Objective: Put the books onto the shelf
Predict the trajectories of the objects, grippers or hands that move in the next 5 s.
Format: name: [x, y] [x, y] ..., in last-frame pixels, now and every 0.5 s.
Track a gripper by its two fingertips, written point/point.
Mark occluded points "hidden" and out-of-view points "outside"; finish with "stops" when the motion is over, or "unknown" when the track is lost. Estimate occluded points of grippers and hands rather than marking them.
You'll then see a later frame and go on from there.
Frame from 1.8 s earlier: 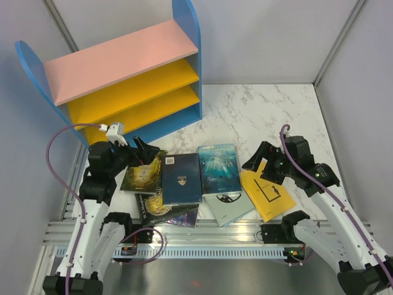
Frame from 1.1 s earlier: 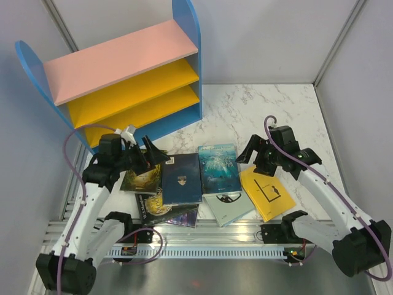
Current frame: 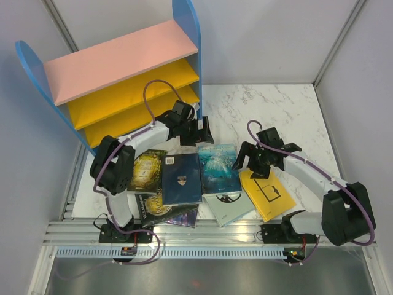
teal ocean-cover book: [219, 170] [220, 170] [222, 170] [222, 170] [222, 170] [223, 171] [232, 176] [235, 170] [233, 162] [202, 140] [201, 126]
navy book with crest: [182, 179] [181, 181] [178, 187] [177, 187] [177, 187] [177, 189] [177, 193] stops
robot's left gripper: [196, 145]/[213, 142] [202, 156]/[217, 153] [204, 161]/[217, 157] [208, 162]/[221, 159] [200, 159]/[214, 155] [211, 163]/[222, 158] [220, 167]/[224, 163] [230, 177]/[232, 175] [233, 159]/[235, 157] [197, 141]/[200, 138] [198, 122]/[200, 119]
robot's right gripper: [233, 169]/[250, 177] [235, 172]/[252, 179] [236, 175]/[253, 183] [236, 175]/[252, 182] [236, 175]/[252, 182] [235, 175]/[252, 182] [234, 173]/[250, 181] [233, 171]/[248, 179] [243, 146]/[260, 155] [244, 126]/[255, 137] [232, 132]/[237, 144]

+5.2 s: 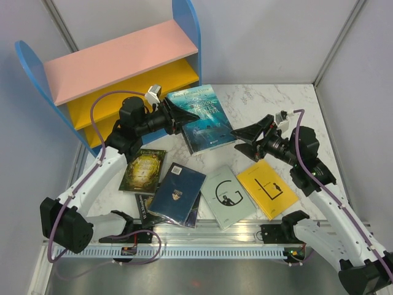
teal ocean-cover book: [201, 119] [204, 116] [203, 113] [191, 87] [179, 61] [173, 50] [172, 49] [167, 47] [162, 45] stops
robot's left gripper: [197, 121]/[199, 117] [201, 117]/[201, 113] [200, 115]/[201, 110] [162, 120]/[171, 110] [147, 146]/[159, 139] [146, 147]/[159, 139] [146, 147]/[159, 139] [147, 149]/[160, 141] [145, 151]/[158, 144] [143, 156]/[156, 148] [147, 160]/[164, 152]
robot's right gripper: [232, 132]/[235, 145] [227, 121]/[227, 131] [223, 117]/[222, 120] [215, 88]/[215, 92] [199, 55]/[200, 60] [189, 51]/[190, 56] [191, 49]/[193, 67] [195, 57]/[196, 70] [184, 56]/[184, 60] [183, 51]/[184, 56] [206, 60]/[214, 76]

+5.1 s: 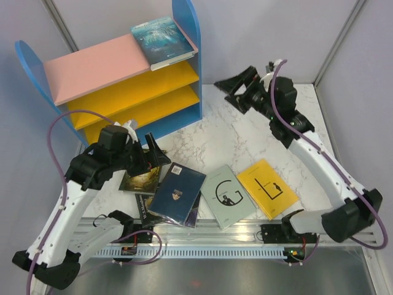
navy book with crest: [177, 194] [177, 194] [178, 192] [181, 190] [183, 181] [185, 159] [183, 143] [181, 133] [181, 125] [174, 117] [164, 112]
robot's left gripper: [151, 169]/[169, 161] [160, 180]/[179, 175] [164, 184]/[181, 178] [167, 191]/[181, 183] [170, 176]/[182, 169] [171, 158]/[182, 151] [171, 149]/[182, 143] [179, 135]/[179, 132] [178, 131]/[178, 128] [171, 116]/[171, 113] [161, 113]/[161, 109]
robot's right gripper: [216, 84]/[225, 97] [194, 191]/[208, 198] [180, 196]/[193, 203] [191, 185]/[193, 186] [198, 166]/[200, 167] [198, 145]/[200, 146] [192, 137]/[194, 139] [194, 120]/[195, 122] [195, 111]/[197, 123] [200, 118]/[201, 131] [191, 112]/[191, 121]

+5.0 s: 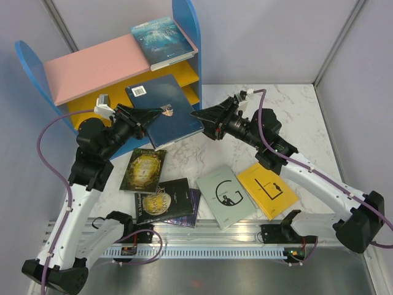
navy book with crest: [165, 112] [157, 113] [153, 103] [158, 35] [163, 34] [166, 36] [169, 41] [172, 44] [169, 41] [164, 37] [161, 36]
robot's left gripper: [161, 113]/[162, 109] [155, 113]/[155, 109] [144, 113]/[148, 102] [123, 122]/[134, 111] [121, 134]/[135, 123] [120, 135]/[135, 125] [124, 134]/[139, 124] [129, 136]/[144, 126] [129, 139]/[144, 129] stops
robot's right gripper: [191, 113]/[192, 121] [179, 117]/[179, 122] [178, 105]/[179, 109] [182, 43]/[182, 47] [178, 45]/[179, 50] [182, 22]/[183, 43] [197, 50]/[200, 70] [201, 51]/[204, 70] [199, 52]/[199, 53] [184, 49]/[184, 49] [192, 47]/[192, 52]

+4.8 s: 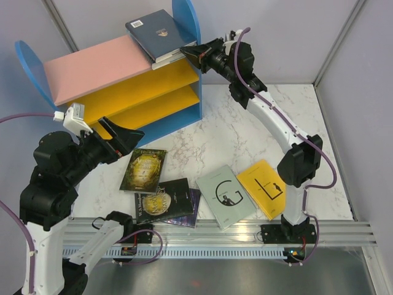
green and gold Alice book: [144, 171] [144, 171] [144, 171] [144, 171] [149, 167] [165, 160] [169, 153] [170, 139] [161, 119] [151, 99] [143, 95]
robot's left gripper: [126, 140]/[143, 132] [135, 148]/[153, 138] [135, 157]/[154, 147] [126, 170]/[146, 158] [123, 173]/[143, 162] [127, 172]/[146, 162] [139, 162]/[156, 155] [161, 153]/[166, 152] [164, 143]/[165, 142] [149, 111]/[149, 110] [136, 106]/[136, 105]
robot's right gripper: [183, 48]/[183, 48] [201, 65]/[204, 78] [168, 158]/[181, 166] [151, 170]/[164, 177] [144, 172]/[151, 179] [166, 167]/[167, 168] [173, 158]/[174, 159] [177, 150]/[177, 151] [182, 142]/[176, 151] [180, 113]/[172, 124] [165, 95]/[162, 101]

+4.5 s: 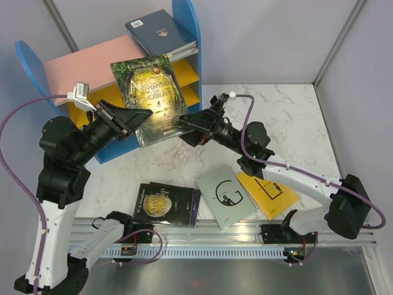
green and gold Alice book: [152, 100] [143, 95] [135, 90] [131, 73] [147, 37] [162, 29] [168, 34] stops
robot's left gripper: [150, 111]/[150, 110] [136, 106]/[136, 105] [133, 101]/[133, 99] [129, 90]/[130, 85] [118, 97]/[132, 84] [106, 110]/[122, 99] [107, 116]/[123, 105] [112, 118]/[128, 107] [111, 121]/[127, 111] [109, 125]/[126, 114] [105, 125]/[122, 114]
robot's right gripper: [179, 117]/[172, 128] [165, 95]/[162, 101] [161, 100]/[159, 105] [154, 90]/[154, 92] [183, 38]/[182, 40] [179, 39]/[179, 42] [192, 24]/[193, 46] [196, 44]/[197, 51] [189, 43]/[190, 46] [183, 47]/[184, 49] [179, 53]/[179, 54]

